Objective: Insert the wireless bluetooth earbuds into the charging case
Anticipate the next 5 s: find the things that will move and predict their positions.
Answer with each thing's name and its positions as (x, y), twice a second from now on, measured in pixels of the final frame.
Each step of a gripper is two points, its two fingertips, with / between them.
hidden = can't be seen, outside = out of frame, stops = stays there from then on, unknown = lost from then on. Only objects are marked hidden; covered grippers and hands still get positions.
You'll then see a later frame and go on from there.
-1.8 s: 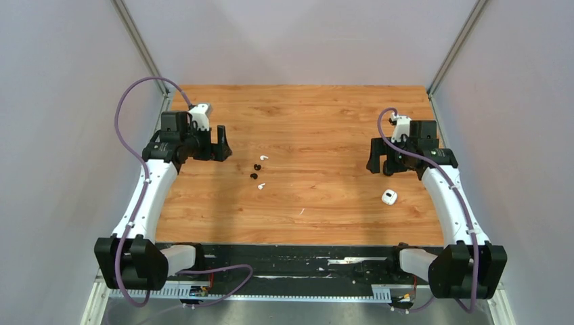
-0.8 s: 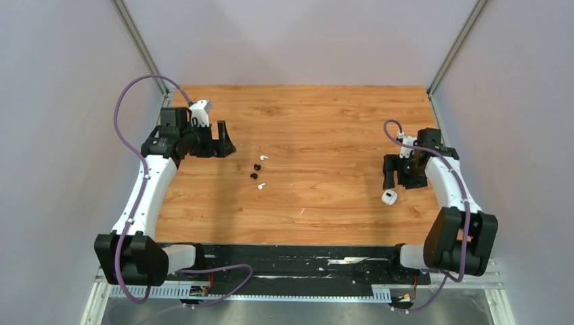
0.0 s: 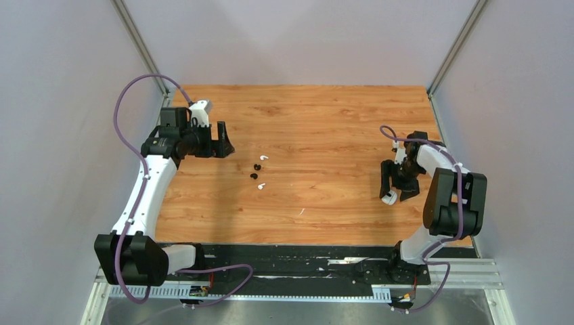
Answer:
white charging case: (389, 197) (372, 194) hidden hidden (317, 191) (317, 191) (319, 188) (319, 185) hidden (292, 140) (291, 138)
robot's left gripper: (212, 148)/(233, 149) (212, 151)/(233, 152) (220, 158)/(240, 159) (220, 162)/(240, 162) (222, 162)/(241, 161) (221, 164)/(241, 163) (222, 164)/(241, 163) (223, 163)/(242, 161) (225, 162)/(243, 161) (256, 143)/(270, 149) (273, 122)/(285, 131)
robot's right gripper: (381, 196)/(399, 199) (376, 199)/(388, 200) (330, 194)/(335, 185) (319, 200)/(319, 180) (316, 197)/(330, 184) (312, 193)/(327, 187) (316, 193)/(327, 187) (314, 191)/(326, 182) (315, 187)/(321, 180) (303, 143)/(309, 132) (290, 148)/(296, 136)

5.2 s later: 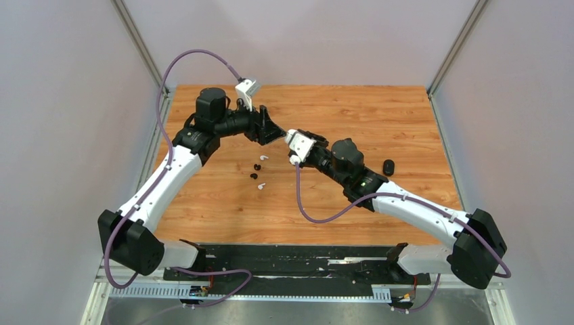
white charging case: (291, 136) (291, 131) (291, 131) (291, 136) (289, 152) (288, 153) (286, 150) (287, 151) (288, 149) (289, 147) (293, 146)
robot's left gripper: (274, 124)/(286, 132) (285, 128)/(293, 135) (291, 134)/(293, 136) (292, 136)/(294, 139) (285, 151)/(286, 156) (286, 152)/(286, 158) (284, 149)/(285, 155) (284, 152)/(284, 158) (286, 150)/(286, 155) (286, 149)/(287, 154) (281, 144)/(286, 157)
robot's right gripper: (290, 144)/(297, 133) (290, 141)/(297, 130) (290, 142)/(297, 131) (290, 149)/(305, 121) (299, 159)/(303, 133) (294, 163)/(294, 141) (292, 155)/(294, 140) (293, 148)/(296, 137) (294, 144)/(296, 136) (294, 143)/(295, 142) (300, 138)/(301, 137)

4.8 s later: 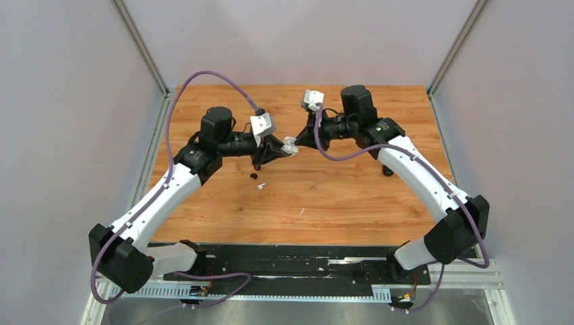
white charging case: (290, 146) (300, 146) (296, 147) (291, 152) (288, 153) (286, 154) (285, 153) (273, 151) (247, 160) (230, 167) (220, 170)
robot's left gripper: (285, 147)/(287, 153) (278, 135)/(286, 150) (286, 145)/(292, 148) (286, 145)/(291, 147) (287, 145)/(290, 146) (287, 146)/(290, 146) (286, 145)/(288, 145) (275, 144)/(277, 145) (241, 155)/(244, 155) (221, 164)/(224, 163) (212, 164)/(216, 163)
robot's right gripper: (296, 141)/(297, 140) (305, 141)/(305, 139) (300, 139)/(300, 137) (296, 142)/(296, 140) (292, 145)/(292, 143) (291, 144)/(291, 143) (290, 144)/(290, 142) (296, 143)/(300, 124) (288, 160)/(291, 144) (271, 179)/(269, 172) (267, 189)/(264, 183)

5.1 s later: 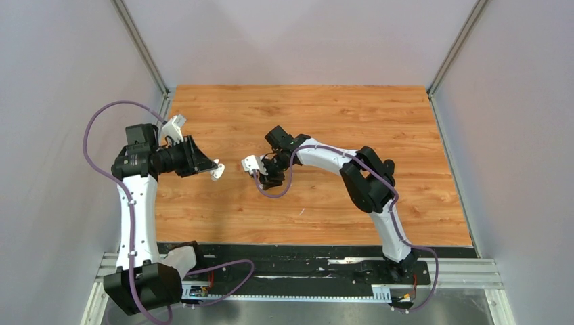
white charging case: (217, 171) (217, 170) (221, 165) (235, 161) (238, 158) (237, 159) (236, 159) (237, 161) (246, 163) (258, 164) (274, 158)
white earbud: (261, 186) hidden hidden hidden (311, 186) (311, 186) (311, 186) (310, 187) hidden hidden (291, 148)
robot's left gripper: (212, 166)/(216, 165) (213, 166)/(216, 165) (214, 160)/(217, 159) (231, 156)/(234, 155) (235, 153)/(238, 152) (233, 154)/(236, 154) (232, 154)/(236, 154) (232, 156)/(236, 156) (233, 157)/(236, 156) (251, 160)/(254, 160) (273, 152)/(275, 153)
robot's right gripper: (265, 189)/(262, 182) (262, 192)/(259, 185) (271, 188)/(271, 185) (310, 183)/(314, 181) (308, 184)/(322, 178) (308, 173)/(316, 169) (309, 184)/(315, 181) (309, 186)/(313, 184) (308, 184)/(309, 183) (306, 143)/(307, 141) (292, 152)/(292, 150)

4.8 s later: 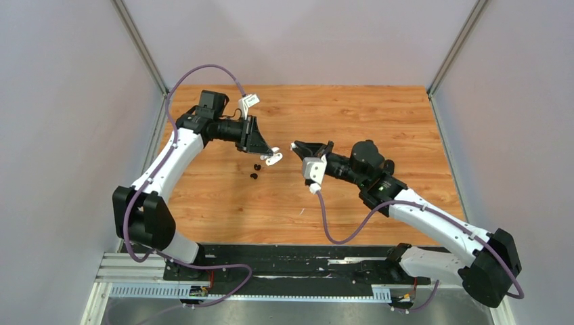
white charging case: (274, 157) (276, 161) (277, 165) (276, 167) (276, 167) (276, 168) (277, 169) (275, 170) (257, 169) (233, 164) (223, 158)
white earbud: (293, 145) (287, 152) (282, 159) (281, 160) (281, 161) (281, 163) (282, 187) (280, 220) (267, 241) stops
robot's left gripper: (271, 152)/(273, 153) (274, 158)/(276, 158) (275, 161)/(276, 160) (275, 161)/(276, 161) (275, 163)/(276, 162) (275, 163)/(276, 162) (274, 165)/(276, 164) (275, 166)/(276, 165) (254, 164)/(257, 164) (230, 158)/(234, 158) (220, 154)/(224, 153)
robot's right gripper: (294, 146)/(294, 145) (285, 154)/(285, 153) (284, 162)/(284, 161) (284, 165)/(284, 163) (284, 166)/(283, 164) (284, 168)/(282, 163) (284, 168)/(281, 157) (285, 171)/(282, 160) (289, 181)/(290, 169) (281, 212)/(280, 202) (268, 238)/(265, 228)

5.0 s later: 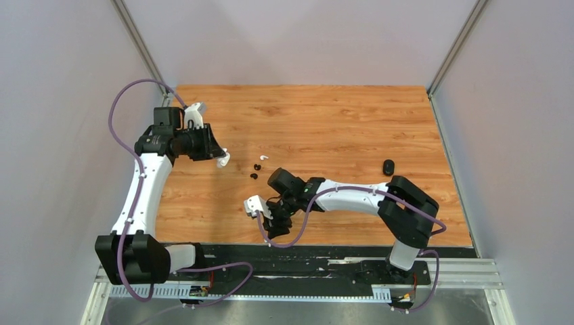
white charging case: (223, 158) (223, 158) (223, 158) (229, 160) (241, 164) (255, 165) (269, 166) (278, 166) stops
white earbud: (267, 241) hidden hidden hidden (283, 164) (282, 162) stops
robot's left gripper: (220, 154)/(224, 153) (220, 154)/(224, 153) (220, 153)/(224, 153) (221, 153)/(225, 152) (230, 158)/(234, 157) (264, 156)/(268, 157) (275, 160)/(278, 160) stops
robot's right gripper: (269, 238)/(265, 228) (263, 239)/(261, 230) (266, 241)/(264, 233) (266, 240)/(265, 235) (275, 198)/(275, 196) (287, 155)/(287, 153) (288, 155)/(288, 153) (281, 156)/(282, 155) (281, 159)/(281, 157) (282, 162)/(282, 160) (283, 164)/(283, 163)

